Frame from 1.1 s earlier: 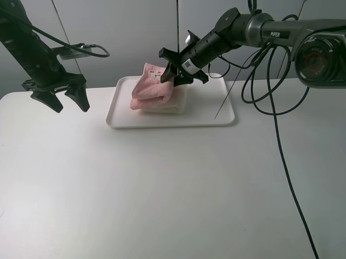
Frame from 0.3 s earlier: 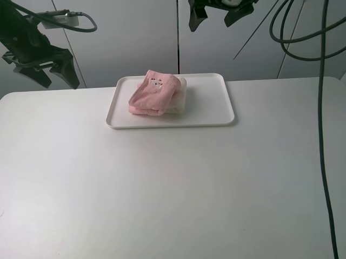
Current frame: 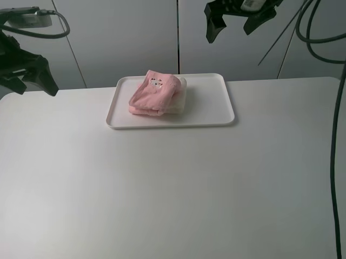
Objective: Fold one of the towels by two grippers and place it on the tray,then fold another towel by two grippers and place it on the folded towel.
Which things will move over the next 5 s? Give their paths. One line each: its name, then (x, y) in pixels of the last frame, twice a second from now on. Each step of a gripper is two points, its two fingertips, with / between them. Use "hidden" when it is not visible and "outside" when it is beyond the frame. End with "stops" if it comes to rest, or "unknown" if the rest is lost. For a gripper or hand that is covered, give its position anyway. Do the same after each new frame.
left gripper: (23, 93)/(55, 95) (0, 113)/(23, 115) outside outside outside outside outside outside outside outside outside
right gripper: (209, 43)/(247, 34) (253, 87)/(292, 83) (290, 120)/(328, 125) outside outside outside outside outside outside outside outside

